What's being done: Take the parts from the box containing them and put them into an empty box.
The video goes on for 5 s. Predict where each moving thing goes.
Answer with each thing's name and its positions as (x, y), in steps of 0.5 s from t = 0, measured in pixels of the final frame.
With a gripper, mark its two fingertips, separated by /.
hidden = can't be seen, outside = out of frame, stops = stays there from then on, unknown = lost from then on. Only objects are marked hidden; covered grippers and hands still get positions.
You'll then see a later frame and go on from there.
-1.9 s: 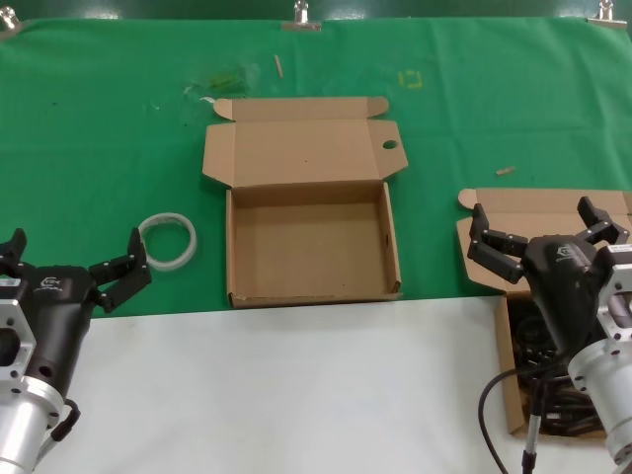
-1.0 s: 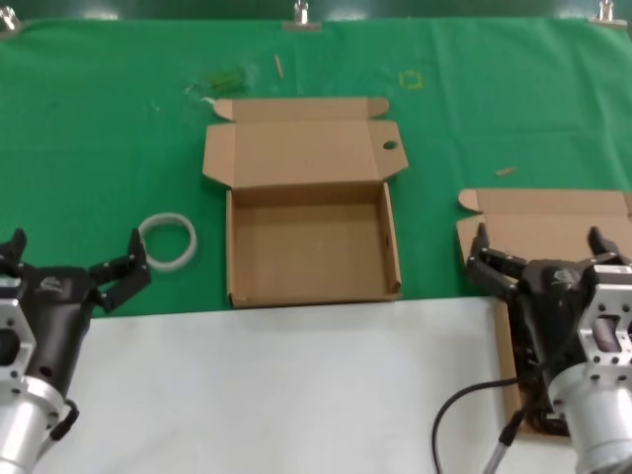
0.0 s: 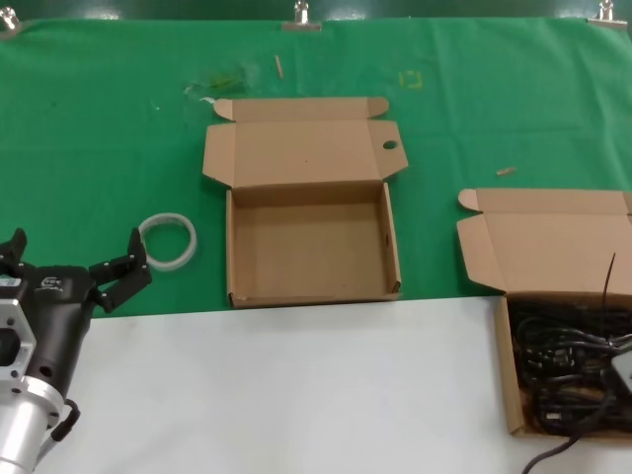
coiled black power cable: (587, 341) (587, 341) (587, 341) (587, 341) (587, 341) (587, 337) (591, 332) (591, 306) (511, 249) (402, 214) (337, 220)
robot's right gripper: outside (596, 386)/outside (592, 374)/outside (596, 371)/outside (584, 361)/outside (584, 349)/(617, 310) (592, 342)/(605, 328) (596, 311)/(602, 305) (518, 235)/(524, 228) (397, 206)/(401, 199) (323, 217)/(327, 210)

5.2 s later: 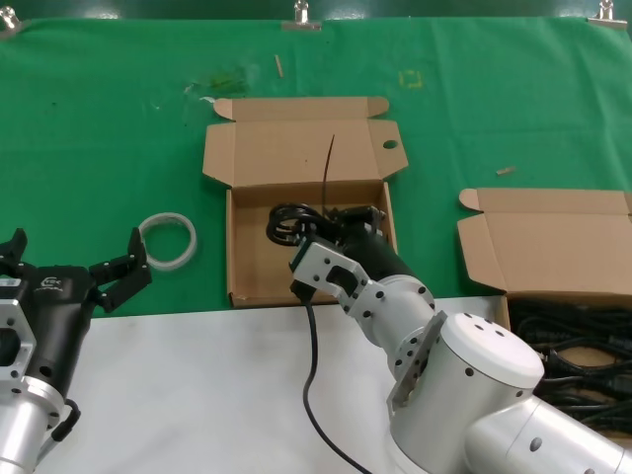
coiled black power cable: (325, 224) (328, 224) (307, 241) (272, 260) (274, 259) stops
robot's right gripper: (323, 221)/(327, 213) (320, 226)/(331, 209) (316, 236)/(337, 201) (310, 249)/(353, 186) (324, 224)/(395, 164) (356, 200)/(447, 155) (399, 188)/(499, 159) (447, 192)/(550, 177) (485, 207)/(588, 200) stops

